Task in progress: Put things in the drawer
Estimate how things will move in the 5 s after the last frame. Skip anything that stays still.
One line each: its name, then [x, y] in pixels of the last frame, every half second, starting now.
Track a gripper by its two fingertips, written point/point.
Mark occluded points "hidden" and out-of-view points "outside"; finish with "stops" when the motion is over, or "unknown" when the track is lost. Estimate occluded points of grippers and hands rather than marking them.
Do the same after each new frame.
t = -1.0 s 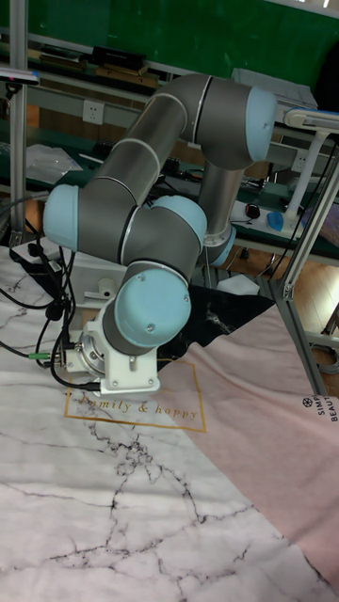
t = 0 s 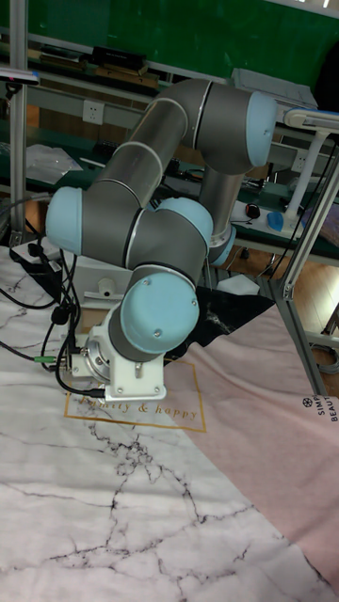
white plastic drawer: [106, 340] [106, 340] [106, 337] [105, 334] [105, 331] [104, 325] [104, 322] [103, 319] [103, 316] stops
robot gripper: [100, 365]/[132, 367] [95, 368]/[127, 369] [92, 362]/[123, 364] [90, 355]/[121, 357] [88, 348]/[118, 350] [87, 342]/[117, 343] [86, 338]/[117, 339] [86, 335]/[115, 336] [85, 332]/[114, 333] [86, 335]/[116, 335] [92, 347]/[122, 347]

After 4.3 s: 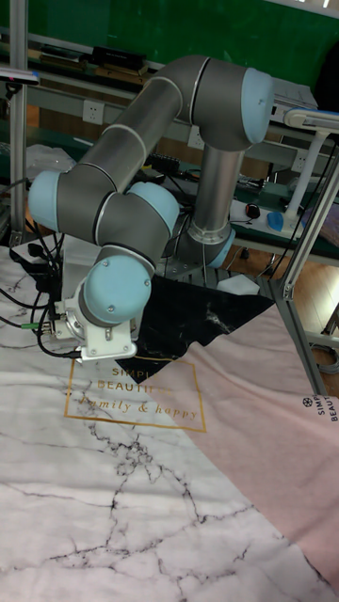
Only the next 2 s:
robot gripper: [84, 330]/[113, 331] [90, 342]/[120, 342] [95, 354]/[126, 354] [104, 372]/[136, 372] [124, 414]/[162, 415]

